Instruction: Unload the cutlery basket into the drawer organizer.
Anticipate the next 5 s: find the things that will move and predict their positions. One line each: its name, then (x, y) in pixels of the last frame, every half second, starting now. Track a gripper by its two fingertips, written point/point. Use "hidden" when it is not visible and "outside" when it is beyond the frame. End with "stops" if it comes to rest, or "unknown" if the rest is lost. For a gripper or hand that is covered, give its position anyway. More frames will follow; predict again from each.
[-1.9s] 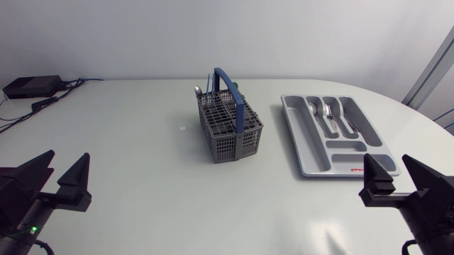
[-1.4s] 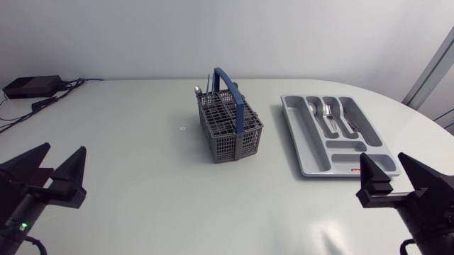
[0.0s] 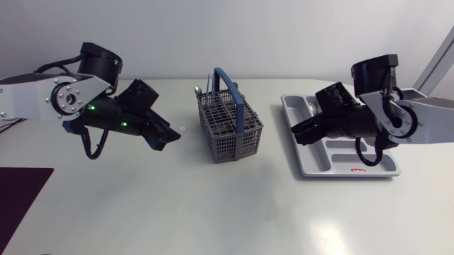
gray cutlery basket with blue handle: (229, 122) (229, 122) (228, 124) (223, 137) (218, 149) (218, 146) (218, 146) (213, 148) (210, 150) (214, 149) (215, 148)
white plastic spoon: hidden hidden hidden (240, 119) hidden (237, 142) (237, 142) (224, 149) (214, 152) (218, 150) (219, 150)
robot's left gripper: (170, 130)/(181, 144) (187, 132)/(192, 138) (207, 139)/(210, 143) (192, 152)/(195, 156) (173, 149)/(175, 153) (183, 189)/(184, 196) (186, 181)/(187, 187) (176, 162)/(178, 167) (169, 150)/(171, 154) (175, 146)/(178, 150) (174, 142)/(177, 147)
robot's right gripper: (290, 132)/(309, 123) (270, 122)/(271, 122) (255, 126)/(256, 126) (241, 157)/(241, 157) (252, 145)/(252, 145) (266, 117)/(266, 117) (254, 116)/(254, 116) (257, 135)/(257, 135) (254, 150)/(254, 150) (258, 151)/(258, 151) (261, 152)/(261, 152)

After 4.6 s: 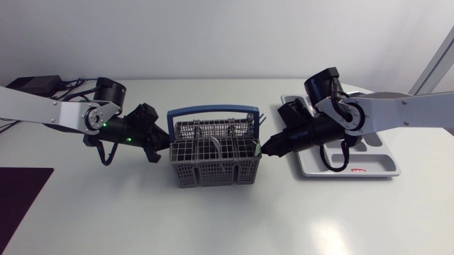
robot's left gripper: (176, 145)/(179, 150) (167, 137)/(170, 142) (177, 124)/(179, 159) (216, 130)/(206, 164) (222, 134)/(213, 155) (219, 140)/(215, 146) (215, 141)/(213, 145) (213, 129)/(211, 134) (218, 137)/(207, 156) (219, 140)/(214, 149) (216, 145)/(214, 149)
robot's right gripper: (259, 152)/(259, 152) (267, 149)/(268, 149) (282, 163)/(300, 146) (279, 177)/(296, 152) (275, 188)/(290, 159) (274, 189)/(288, 159) (271, 193)/(285, 162) (269, 194)/(284, 162) (270, 200)/(285, 168) (268, 196)/(283, 164) (264, 206)/(277, 174)

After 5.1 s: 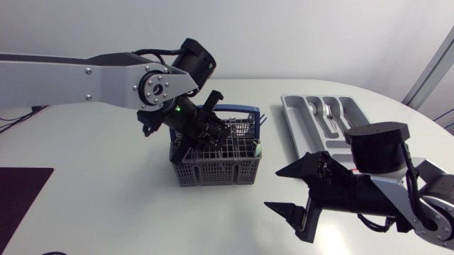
white plastic spoon: (219, 149) (219, 146) (214, 140) (212, 133) (248, 129) hidden hidden hidden hidden hidden hidden
robot's left gripper: (216, 145)/(214, 149) (215, 138)/(212, 142) (208, 128)/(205, 132) (202, 122)/(200, 126) (235, 112)/(234, 118) (264, 121)/(267, 126) (240, 139)/(241, 157) (214, 161)/(208, 194) (211, 178)/(200, 218) (199, 190)/(186, 230) (194, 199)/(180, 238)
robot's right gripper: (264, 206)/(277, 175) (264, 207)/(277, 176) (262, 210)/(275, 178) (263, 205)/(278, 172) (279, 178)/(303, 143) (279, 161)/(308, 130) (280, 206)/(298, 171) outside/(278, 213) outside/(270, 235) outside/(263, 251) outside/(269, 253)

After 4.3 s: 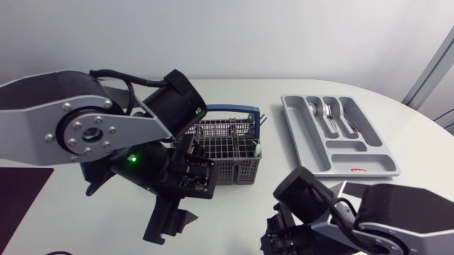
white plastic spoon: hidden hidden hidden hidden hidden hidden (245, 234) (248, 236) (249, 236) hidden (262, 230)
robot's left gripper: (204, 188)/(191, 227) (196, 194)/(183, 234) (193, 199)/(180, 238) (193, 201)/(180, 239) (192, 212)/(178, 248) (199, 240)/outside (222, 254)/outside outside (235, 245)/(232, 251) outside (266, 244)/(264, 250)
robot's right gripper: outside/(263, 250) outside/(264, 252) outside outside (261, 226)/(260, 216) (275, 237)/(275, 220) (277, 249)/(277, 230) (288, 252)/(289, 233) (286, 239)/(289, 222) (289, 232)/(293, 215) (291, 229)/(296, 212)

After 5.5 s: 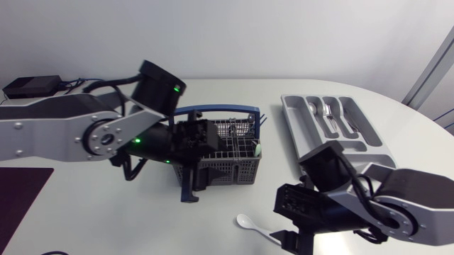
white plastic spoon: (261, 229) (261, 229) (261, 229) (270, 229) (280, 229) (280, 228) (281, 227) (285, 223) (308, 207) (330, 191) (360, 176)
robot's left gripper: (227, 157)/(227, 186) (197, 141)/(202, 177) (193, 139)/(199, 175) (193, 140)/(198, 176) (195, 140)/(202, 176) (200, 141)/(206, 177) stops
robot's right gripper: (271, 238)/(275, 213) (263, 242)/(269, 217) (259, 232)/(263, 221) (265, 232)/(266, 226) (305, 220)/(306, 213) (289, 247)/(290, 221) (279, 242)/(282, 215) (283, 231)/(284, 223) (295, 230)/(295, 225) (325, 212)/(325, 208) (356, 179)/(355, 176)

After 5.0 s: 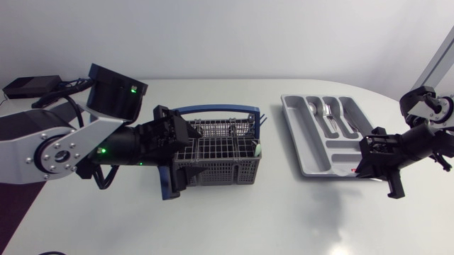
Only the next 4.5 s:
white plastic spoon: (360, 176) (385, 200) (392, 204) (395, 206) (395, 206) (392, 206) (387, 205) (375, 195) (341, 179) (322, 172)
robot's left gripper: (201, 142)/(207, 179) (205, 145)/(210, 182) (208, 148)/(213, 185) (220, 151)/(223, 189) (234, 156)/(235, 195) (239, 156)/(241, 195) (240, 156)/(242, 196) (256, 157)/(257, 200) (302, 158)/(300, 201) (301, 160)/(301, 191)
robot's right gripper: (356, 179)/(355, 176) (359, 164)/(358, 162) (374, 166)/(374, 156) (417, 197)/(413, 171) (400, 212)/(392, 185) (397, 208)/(392, 193) (393, 210)/(392, 207) (377, 200)/(376, 198) (342, 182)/(341, 180) (323, 174)/(322, 172)

